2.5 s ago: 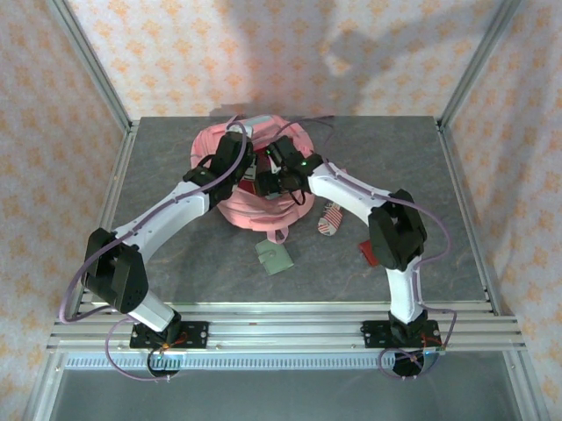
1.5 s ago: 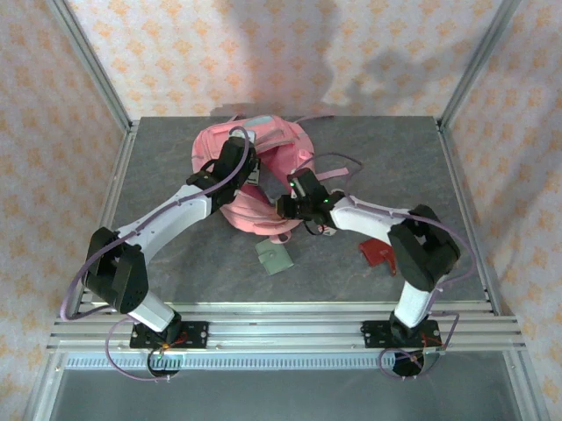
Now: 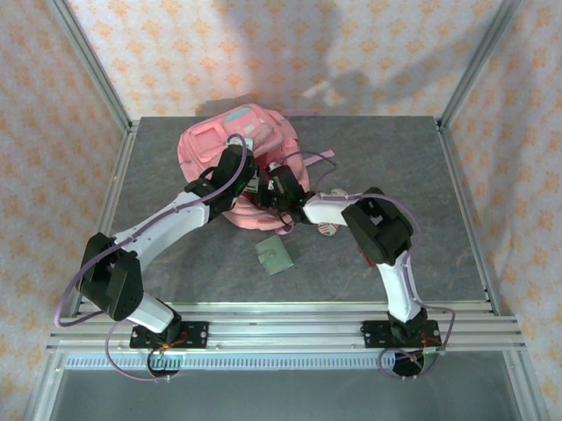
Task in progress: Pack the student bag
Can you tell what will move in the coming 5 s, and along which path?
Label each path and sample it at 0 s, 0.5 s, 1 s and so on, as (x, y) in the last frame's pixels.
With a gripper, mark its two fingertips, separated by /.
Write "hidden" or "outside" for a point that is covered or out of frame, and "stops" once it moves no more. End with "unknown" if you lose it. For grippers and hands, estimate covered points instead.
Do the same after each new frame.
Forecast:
red and white striped case: (332, 213) (333, 213) (333, 213) (333, 213) hidden hidden hidden hidden hidden (273, 167) (272, 165)
robot's right gripper: (253, 193)/(259, 194) (248, 184)/(258, 184) (273, 178)/(291, 179) (311, 207)/(340, 213) (318, 218)/(344, 225) (325, 222)/(339, 225) (287, 198)/(302, 195) (272, 181)/(287, 176) (271, 184)/(294, 177) (287, 191)/(290, 191) (286, 185)/(289, 185)

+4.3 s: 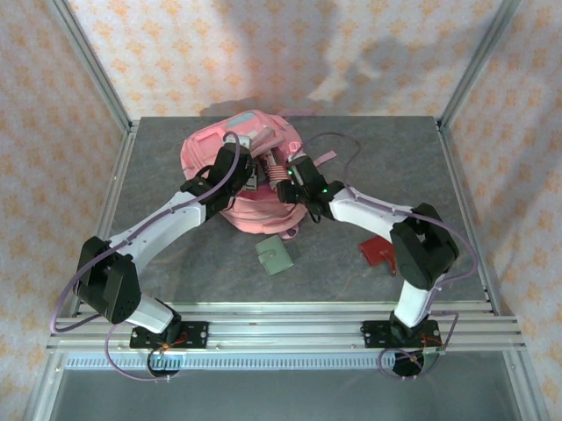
pink backpack: (248, 170) (248, 170) (248, 171) (249, 172) (265, 162) stops
robot's left gripper: (247, 166)/(247, 166) (248, 166)/(248, 166) (251, 171)/(251, 171) (256, 176)/(256, 176) (290, 173)/(290, 173) (276, 178)/(290, 176) (245, 195)/(258, 188) (256, 189)/(256, 189) (255, 185)/(255, 185) (254, 185)/(254, 185) (255, 190)/(264, 184)
robot's right gripper: (283, 188)/(298, 186) (287, 193)/(289, 193) (278, 172)/(282, 172) (284, 181)/(294, 183) (301, 207)/(311, 208) (294, 217)/(305, 218) (294, 215)/(305, 217) (287, 213)/(301, 215) (284, 181)/(297, 187) (287, 184)/(287, 184) (285, 164)/(285, 164)

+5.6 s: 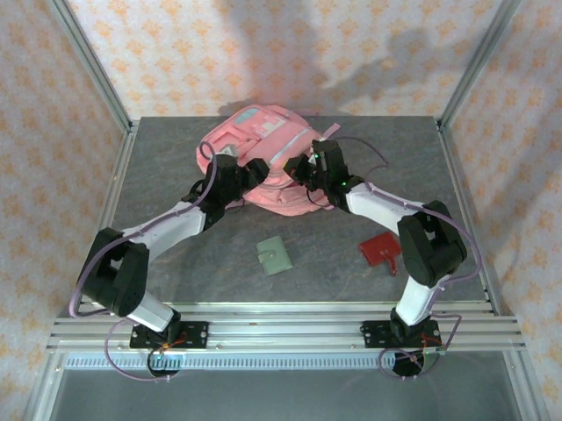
robot's left gripper: (251, 174)/(264, 165) (266, 166)/(266, 166) (266, 167)/(266, 167) (265, 166)/(265, 166) (265, 165)/(265, 165) (262, 165)/(262, 165) (263, 165)/(263, 165) (252, 187)/(261, 180) (260, 202)/(272, 193) (271, 194)/(271, 194) (266, 196)/(266, 196)
robot's right gripper: (284, 166)/(284, 166) (286, 165)/(286, 165) (290, 176)/(298, 179) (279, 199)/(289, 200) (277, 190)/(284, 191) (281, 193)/(281, 193) (298, 191)/(298, 191) (289, 199)/(289, 199) (288, 201)/(288, 201) (289, 203)/(289, 203) (311, 197)/(311, 197)

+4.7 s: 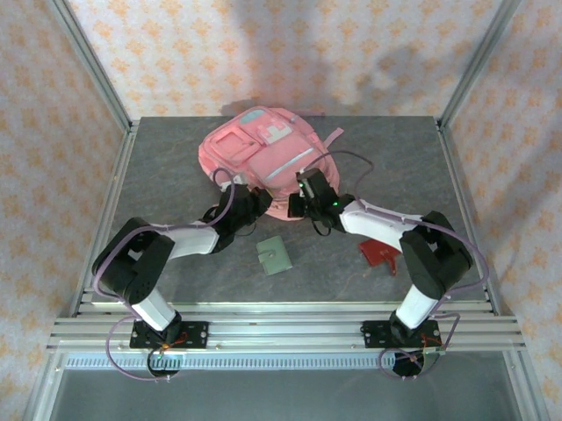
pink backpack: (269, 161) (279, 167) (311, 174) (308, 175) (299, 175) (300, 175) (300, 175) (297, 173) (293, 171) stops
robot's left gripper: (269, 193)/(269, 193) (272, 197)/(272, 197) (289, 194)/(289, 194) (249, 178)/(249, 178) (231, 164)/(239, 157) (255, 205)/(268, 199) (271, 206)/(278, 202) (263, 195)/(263, 195) (247, 188)/(247, 188) (246, 186)/(246, 186) (241, 176)/(241, 176)
robot's right gripper: (293, 202)/(293, 202) (317, 199)/(317, 199) (320, 219)/(320, 219) (308, 220)/(308, 220) (301, 221)/(301, 221) (297, 223)/(297, 223) (297, 222)/(297, 222) (310, 213)/(310, 213) (320, 195)/(320, 195) (327, 190)/(327, 190) (343, 201)/(344, 201)

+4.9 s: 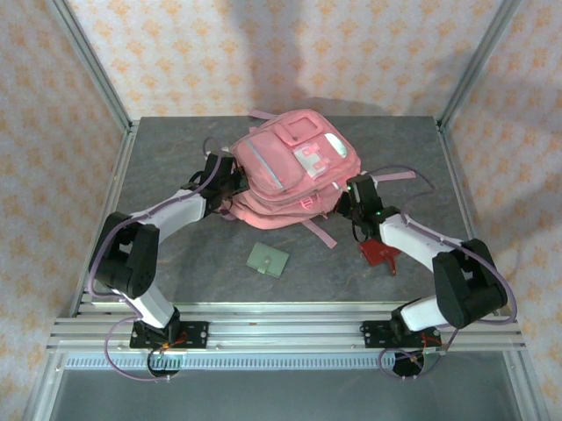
pink backpack: (291, 169) (288, 169) (286, 169) (286, 169) (288, 169) (283, 168) (278, 170) (275, 172) (273, 176) stops
robot's left gripper: (242, 177)/(242, 177) (230, 175)/(241, 171) (263, 197)/(274, 194) (248, 187)/(260, 183) (245, 192)/(258, 188) (249, 196)/(261, 192) (251, 199)/(270, 193) (255, 191)/(277, 184) (248, 188)/(248, 188) (235, 189)/(252, 186) (246, 189)/(254, 188)
robot's right gripper: (345, 201)/(345, 201) (317, 181)/(325, 184) (315, 162)/(319, 164) (314, 180)/(317, 181) (295, 174)/(303, 177) (292, 175)/(292, 175) (288, 165)/(288, 165) (282, 171)/(282, 171) stops

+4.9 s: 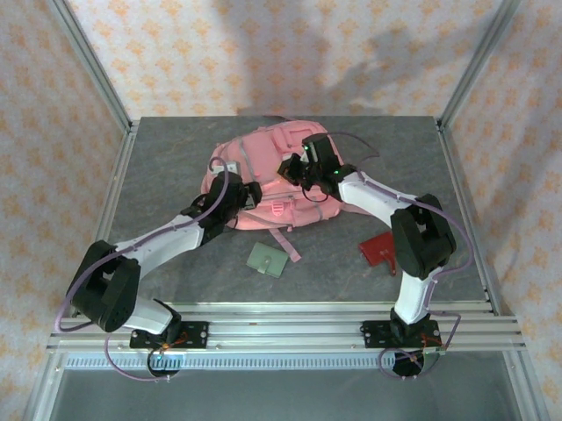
pink backpack: (273, 177) (273, 176) (274, 176) (286, 173) (296, 170) (296, 170) (295, 170) (296, 170) (298, 170) (302, 168) (308, 164)
robot's left gripper: (241, 190)/(255, 187) (250, 188)/(250, 188) (236, 189)/(236, 189) (276, 199)/(276, 199) (295, 202)/(295, 202) (293, 203)/(293, 203) (292, 204)/(292, 204) (291, 203)/(291, 203) (256, 192)/(256, 192) (280, 212)/(280, 212) (287, 200)/(299, 202)
robot's right gripper: (279, 170)/(279, 170) (281, 170)/(281, 170) (282, 171)/(282, 171) (306, 158)/(306, 158) (312, 167)/(321, 175) (301, 180)/(309, 187) (300, 183)/(308, 192) (301, 190)/(301, 190) (300, 189)/(300, 189) (323, 173)/(323, 173) (340, 163)/(340, 163)

